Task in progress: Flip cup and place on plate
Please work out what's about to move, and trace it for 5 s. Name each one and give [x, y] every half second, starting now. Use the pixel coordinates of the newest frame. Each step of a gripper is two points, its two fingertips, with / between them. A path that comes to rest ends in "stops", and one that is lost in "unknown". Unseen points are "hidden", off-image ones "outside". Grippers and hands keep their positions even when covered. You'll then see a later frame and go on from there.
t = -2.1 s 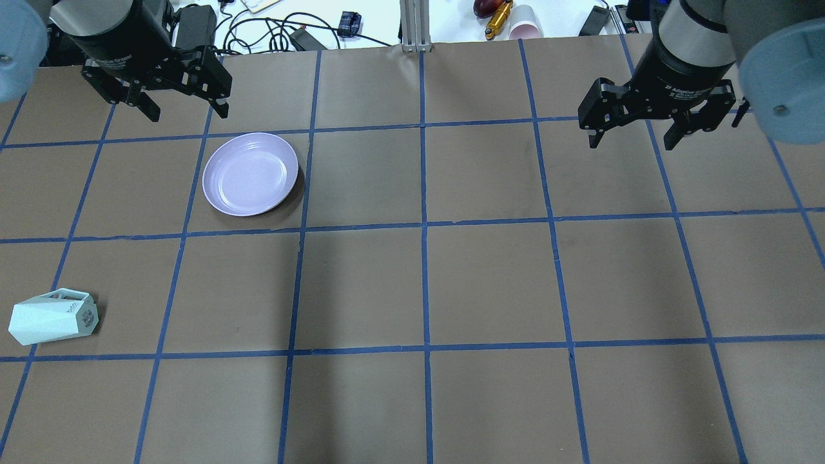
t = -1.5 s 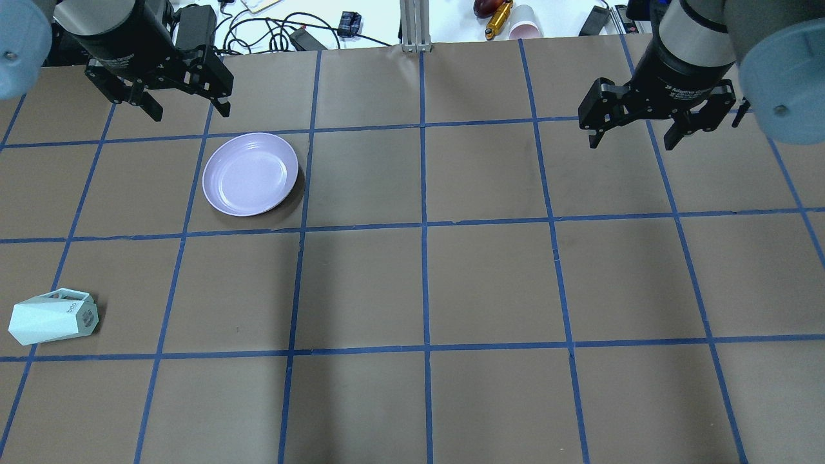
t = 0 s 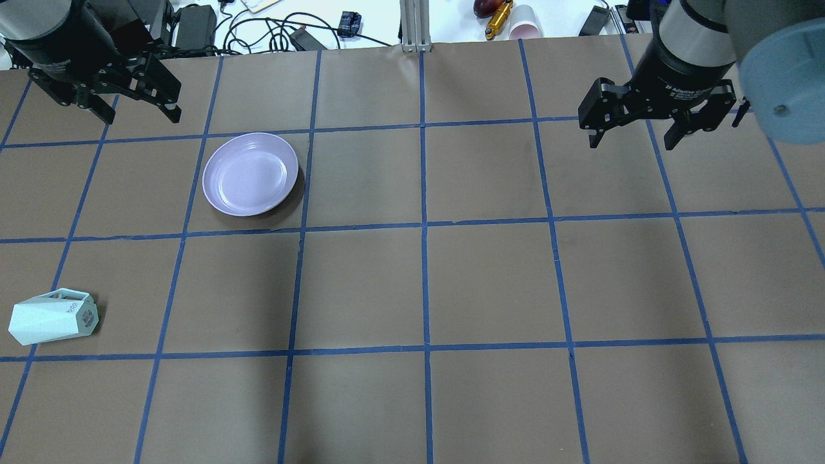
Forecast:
robot's left gripper: [116, 120]/[177, 119] [88, 125]/[148, 126] [45, 139]/[103, 145] outside/[32, 172] outside outside outside outside outside outside [6, 324]/[2, 314]

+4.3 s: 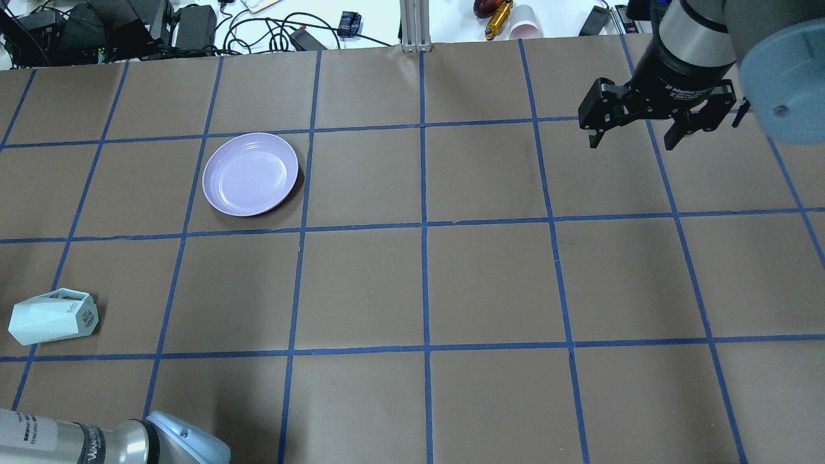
mint green faceted cup: [53, 317] [53, 317] [53, 317] [53, 317] [53, 317] [53, 317] [54, 317] [55, 316] [56, 314] [54, 308] [49, 296]
robot's left gripper: outside outside [19, 325]/[10, 317] [37, 324]/[24, 317] [50, 319]/[36, 312] [60, 316]/[42, 308] [62, 314]/[44, 307] [66, 306]/[59, 303] [66, 304]/[61, 302] [64, 302]/[60, 301] [55, 292]/[54, 291]

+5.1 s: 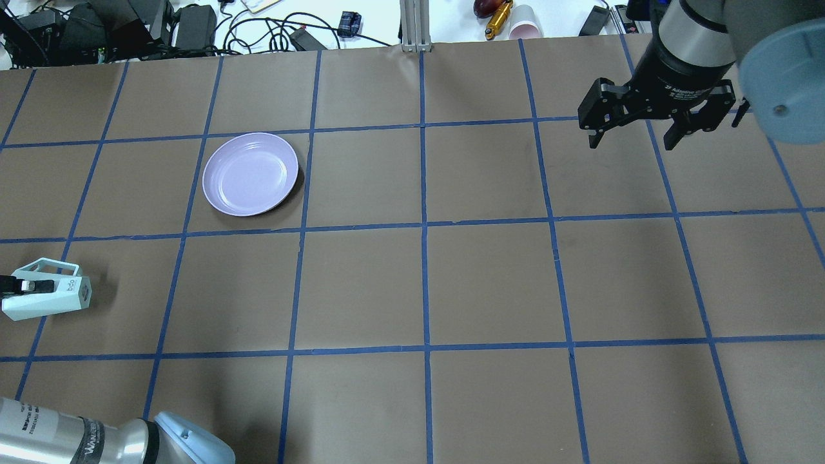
mint green faceted cup: [46, 293] [39, 277] [37, 256] [57, 225] [113, 186] [160, 163] [186, 145] [197, 142] [214, 152] [233, 166] [240, 173]
robot's left gripper: [54, 287]/[52, 286] [48, 275]/[47, 274] [47, 253]/[46, 251] [72, 216]/[73, 214] [133, 176]/[135, 173] [193, 155]/[196, 153] [215, 146]/[220, 146] [220, 143]/[225, 144] [238, 159]/[242, 160] [255, 171]/[258, 171] [260, 177]/[264, 178]

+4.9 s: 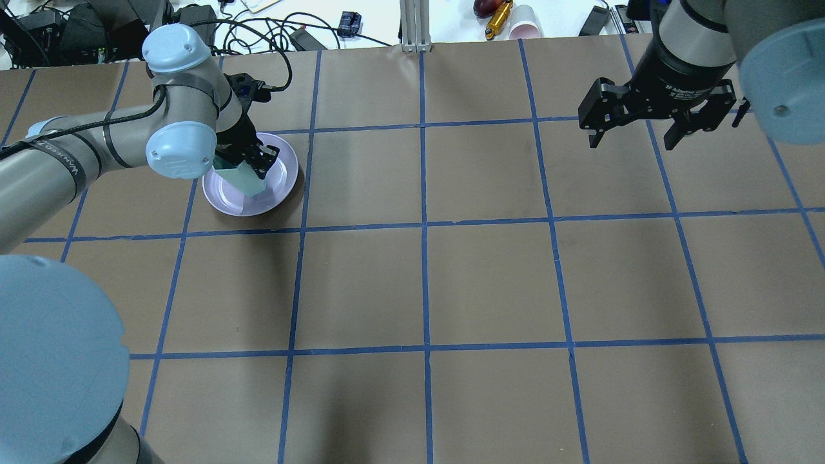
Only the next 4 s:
robot's left gripper: [260, 176]/[263, 176] [262, 180]/[265, 180] [253, 179]/[275, 183] [241, 167]/[283, 174] [247, 157]/[292, 164] [220, 141]/[273, 145] [188, 124]/[250, 126] [182, 122]/[246, 124] [181, 121]/[245, 124]

